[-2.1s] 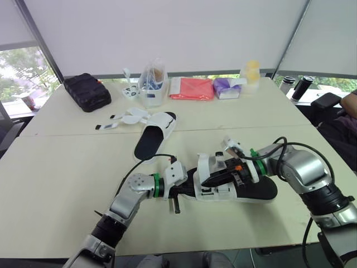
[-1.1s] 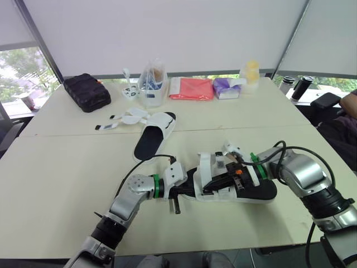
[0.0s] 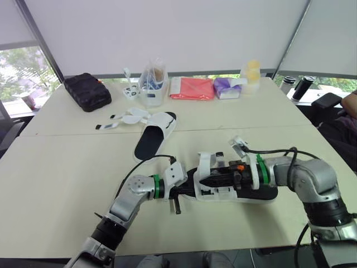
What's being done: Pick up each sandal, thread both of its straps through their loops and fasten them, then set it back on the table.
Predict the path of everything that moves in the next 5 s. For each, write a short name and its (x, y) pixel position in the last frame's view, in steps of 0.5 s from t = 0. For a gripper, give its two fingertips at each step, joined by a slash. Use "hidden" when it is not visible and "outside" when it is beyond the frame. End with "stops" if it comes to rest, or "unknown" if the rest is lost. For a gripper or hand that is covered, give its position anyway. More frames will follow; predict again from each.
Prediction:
right gripper: (199, 183)/(200, 181) (196, 181)/(197, 180) (200, 178)/(201, 177) (203, 178)/(204, 176) (202, 179)/(203, 177) (202, 179)/(203, 178) (203, 185)/(204, 184) (204, 188)/(205, 187) (207, 192)/(208, 190) stops

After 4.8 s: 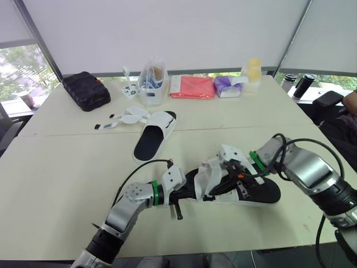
right gripper: (209, 195)/(209, 193) (205, 192)/(206, 191) (200, 187)/(201, 185) (197, 181)/(198, 180) (196, 184)/(197, 182) (195, 190)/(196, 183) (207, 192)/(210, 179) (231, 211)/(239, 195) (219, 207)/(228, 197) (207, 203)/(216, 198) (203, 205)/(213, 201)

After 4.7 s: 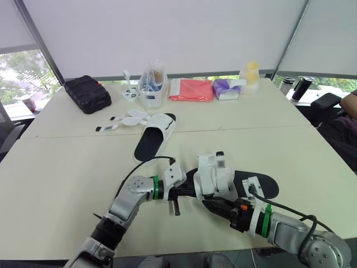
right gripper: (202, 202)/(212, 198) (204, 208)/(213, 203) (205, 214)/(215, 208) (209, 208)/(221, 200) (205, 204)/(218, 195) (205, 201)/(213, 195) (211, 210)/(212, 209) (213, 227)/(214, 226) (213, 224)/(215, 222) (206, 171)/(208, 171) (205, 164)/(207, 163)

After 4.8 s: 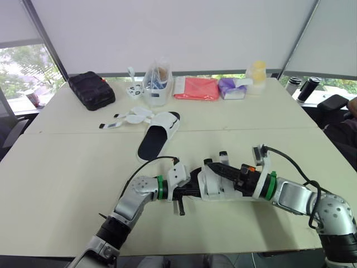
white and black sandal: (231, 183) (231, 183) (231, 183) (231, 183) (231, 183) (230, 181) (228, 179) (225, 177) (222, 175) (241, 153) (257, 135)
white and black sandal: (156, 133) (156, 133) (156, 133) (156, 133) (156, 133) (154, 132) (152, 132) (149, 132) (146, 131) (141, 132) (139, 132)
left gripper: (209, 190)/(209, 193) (209, 190)/(209, 193) (209, 190)/(209, 193) (209, 190)/(209, 193) (210, 189)/(210, 192) (203, 187)/(203, 190) (190, 184)/(190, 186) (176, 180)/(176, 182) (162, 176)/(162, 178) (175, 162)/(175, 164) (180, 147)/(180, 149)
right gripper: (207, 165)/(209, 164) (203, 163)/(205, 162) (199, 162)/(201, 160) (200, 157)/(201, 155) (202, 160)/(203, 158) (212, 154)/(221, 144) (213, 159)/(222, 150) (211, 166)/(217, 163) (209, 174)/(213, 176) (235, 135)/(236, 141) (249, 113)/(252, 121)

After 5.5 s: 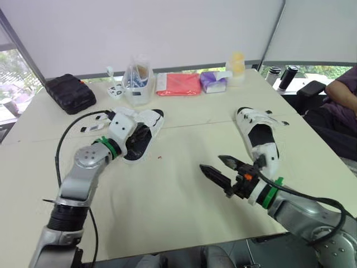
white and black sandal: (258, 135) (266, 136) (262, 135) stops
white and black sandal: (140, 132) (146, 131) (142, 132) (159, 144) (171, 162) (177, 174) (178, 177) (178, 178) stops
left gripper: (143, 123)/(150, 130) (137, 113)/(141, 122) (139, 111)/(145, 118) (168, 130)/(167, 135) (185, 154)/(180, 157) (191, 166)/(186, 168) (185, 164)/(181, 174) (165, 155)/(166, 179) (136, 134)/(150, 144) (135, 137)/(150, 143) (139, 145)/(153, 151)
right gripper: (200, 165)/(218, 156) (193, 147)/(212, 136) (197, 144)/(218, 135) (211, 148)/(230, 137) (219, 157)/(237, 145) (222, 164)/(239, 151) (222, 169)/(238, 154) (222, 174)/(236, 159) (225, 173)/(231, 163) (215, 177)/(216, 172) (204, 186)/(204, 183)

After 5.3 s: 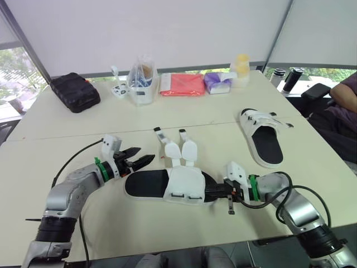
white and black sandal: (262, 136) (255, 136) (254, 136) (254, 136) (255, 136) (256, 137) (255, 137) (254, 137) stops
left gripper: (141, 149)/(155, 155) (157, 147)/(162, 149) (169, 136)/(173, 137) (169, 134)/(170, 134) (171, 132)/(172, 132) (175, 153)/(177, 150) (171, 166)/(173, 163) (148, 155)/(144, 137) (118, 107)/(136, 111) (146, 142)/(159, 149) (168, 169)/(177, 179)
right gripper: (199, 192)/(199, 189) (193, 193)/(193, 190) (191, 192)/(191, 189) (190, 192)/(190, 189) (191, 192)/(191, 189) (192, 192)/(192, 189) (191, 192)/(191, 189) (191, 189)/(191, 186) stops

